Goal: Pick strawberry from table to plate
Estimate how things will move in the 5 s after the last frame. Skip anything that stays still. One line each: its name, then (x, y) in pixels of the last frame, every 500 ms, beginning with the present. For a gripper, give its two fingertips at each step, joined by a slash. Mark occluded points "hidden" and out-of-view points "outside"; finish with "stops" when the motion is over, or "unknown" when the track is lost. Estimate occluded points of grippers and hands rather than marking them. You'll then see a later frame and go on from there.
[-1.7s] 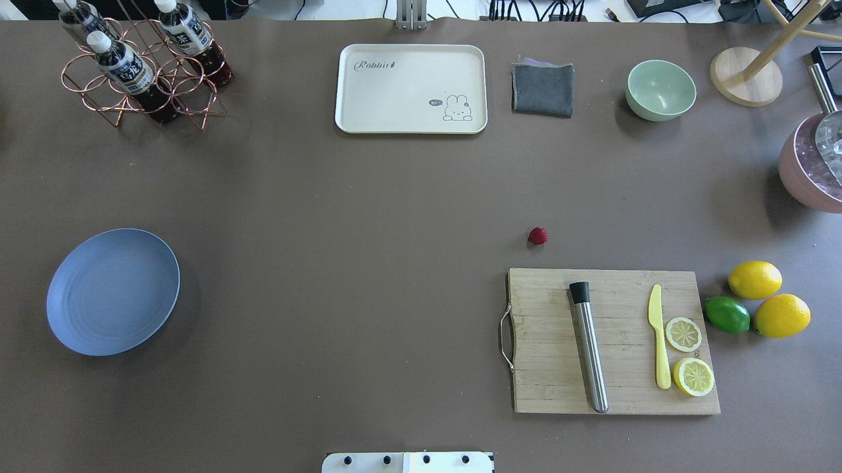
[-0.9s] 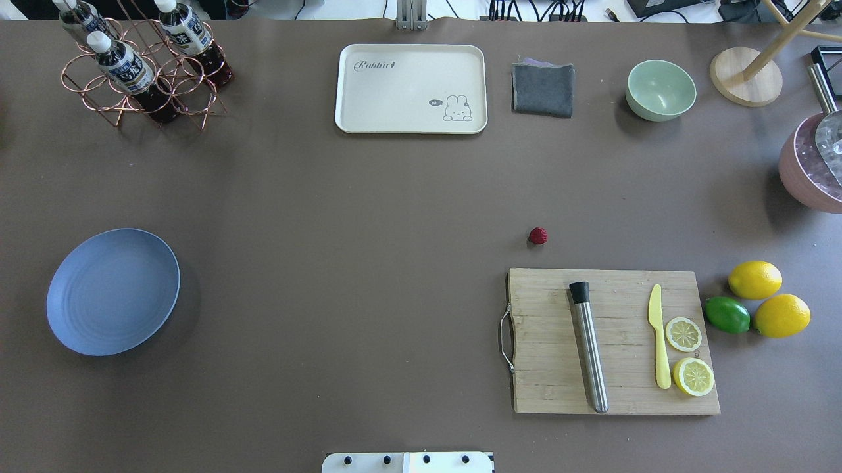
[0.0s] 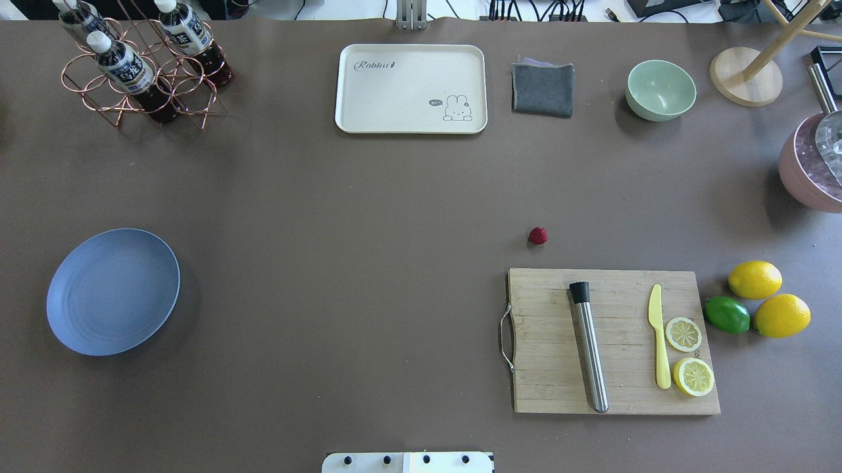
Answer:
blue plate: (113, 292) (113, 292) (113, 292) (113, 292) (113, 292) (113, 292) (115, 289) (117, 287) (120, 284) (163, 258) (279, 232)
robot's left gripper: outside outside outside outside outside outside/(2, 216) (33, 248)/(70, 258) (51, 260)/(77, 268) (72, 267)/(75, 268) (101, 254)/(103, 254) (215, 239)/(217, 238)
robot's right gripper: outside outside outside outside outside outside outside outside outside outside (776, 175)/(822, 169)

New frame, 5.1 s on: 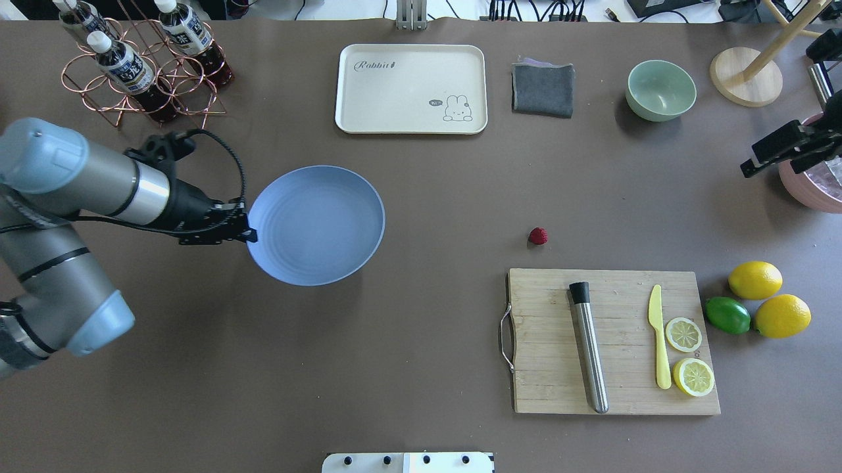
blue plate: (316, 225) (379, 265) (408, 285) stops
red strawberry: (538, 236) (538, 236) (538, 236) (538, 236) (532, 235) (510, 228) hidden hidden hidden (410, 288) (410, 288)
robot's left gripper: (254, 239)/(256, 238) (337, 279)/(339, 278) (351, 301)/(353, 300) (352, 303)/(355, 301) (344, 307)/(364, 300) (336, 305)/(370, 293) (288, 262)/(322, 252) (226, 230)/(260, 224) (220, 227)/(255, 220) (220, 226)/(255, 220) (194, 205)/(228, 198)
robot's right gripper: (746, 172)/(793, 168) (635, 185)/(685, 183) (534, 230)/(581, 229) (525, 240)/(566, 237) (525, 240)/(559, 237) (510, 229)/(526, 227) (445, 256)/(462, 256) (403, 289)/(420, 288) (401, 290)/(419, 289) (395, 275)/(444, 275) (497, 207)/(550, 209)

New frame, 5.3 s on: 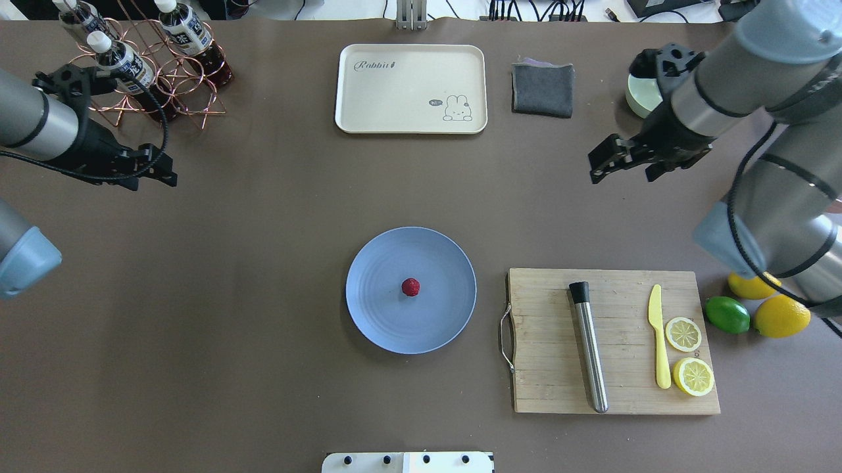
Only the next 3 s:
robot's left gripper: (135, 184)/(171, 180) outside outside outside outside stops
robot's right gripper: (599, 178)/(651, 175) (780, 163)/(828, 151) outside outside outside stops

